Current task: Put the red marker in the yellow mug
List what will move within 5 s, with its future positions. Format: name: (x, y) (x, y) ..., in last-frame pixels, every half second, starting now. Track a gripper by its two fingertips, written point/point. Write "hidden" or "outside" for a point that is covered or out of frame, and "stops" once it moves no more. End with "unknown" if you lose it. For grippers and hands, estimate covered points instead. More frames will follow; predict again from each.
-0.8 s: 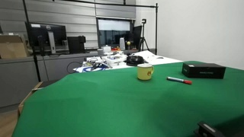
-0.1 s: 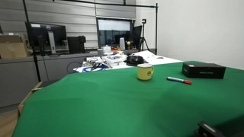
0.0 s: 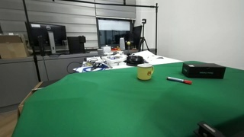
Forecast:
gripper: outside outside outside (181, 14)/(180, 10) (181, 14)/(179, 9) (180, 32)/(179, 31) (185, 60)/(184, 62) (185, 66)/(184, 69) (183, 68)/(180, 70) (181, 73)/(176, 77) (181, 79)/(178, 81)

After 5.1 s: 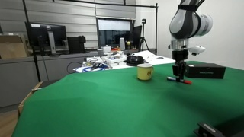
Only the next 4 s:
red-capped marker: (180, 80) (179, 80) (178, 70) (177, 60) (176, 51) (161, 51) (152, 57) (150, 62) (145, 70)
gripper: (181, 79)/(178, 82) (179, 80)/(178, 81) (174, 70)/(173, 70) (177, 61)/(175, 60) (177, 54)/(174, 52) (161, 53)/(158, 52) (153, 59)/(150, 57) (153, 62)/(148, 60) (155, 53)/(144, 47)

